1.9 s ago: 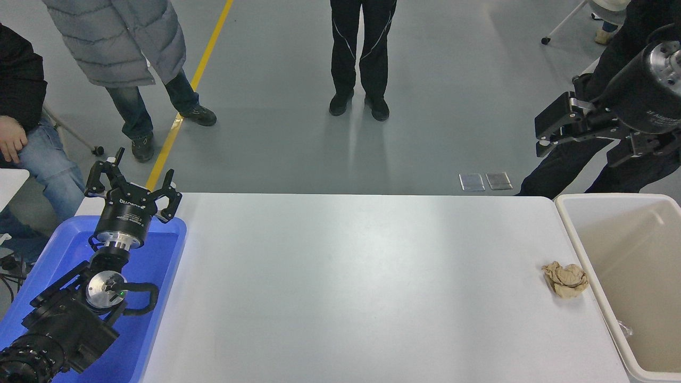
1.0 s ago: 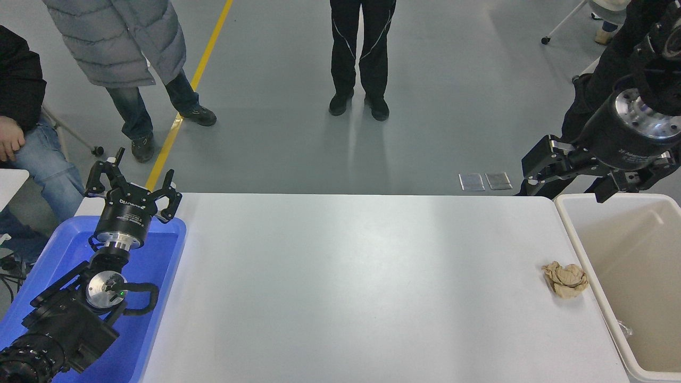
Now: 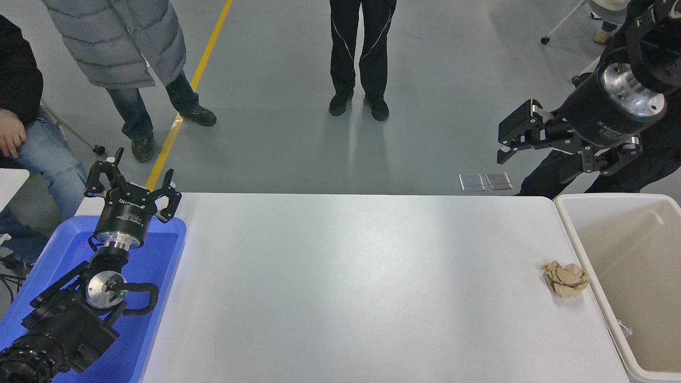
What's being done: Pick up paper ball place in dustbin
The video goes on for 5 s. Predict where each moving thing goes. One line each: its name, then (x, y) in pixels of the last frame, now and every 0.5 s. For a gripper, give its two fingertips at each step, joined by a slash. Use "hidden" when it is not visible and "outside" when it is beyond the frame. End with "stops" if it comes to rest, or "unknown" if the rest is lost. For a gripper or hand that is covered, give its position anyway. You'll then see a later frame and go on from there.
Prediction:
crumpled brown paper ball: (566, 280) (566, 280) (566, 280) (566, 280) (566, 280) (566, 280) (566, 281) (563, 285) (560, 290) (566, 283) (590, 279)
right gripper: (500, 160)/(563, 179) (525, 190)/(584, 206) (566, 234)/(621, 249) (571, 244)/(620, 263) (557, 253)/(599, 279) (547, 262)/(583, 290) (546, 267)/(576, 292) (545, 272)/(569, 292) (547, 277)/(566, 294) (557, 269)/(574, 287) (581, 263)/(598, 280)

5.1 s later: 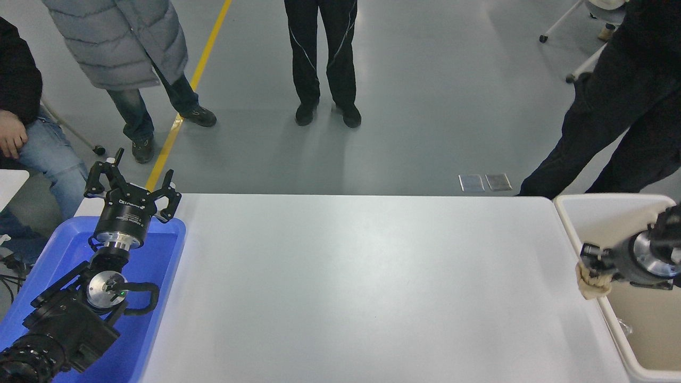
crumpled brown paper ball: (594, 279) (578, 221) (575, 165) hidden hidden (679, 268) (672, 267) (670, 267) (675, 266) hidden hidden
right gripper: (585, 263)/(602, 279) (576, 211)/(592, 218) (572, 155)/(591, 160) outside outside (667, 249)/(680, 273) (657, 252)/(675, 277) (651, 252)/(671, 283) (656, 249)/(673, 300) (652, 241)/(677, 298) (601, 219)/(646, 250)

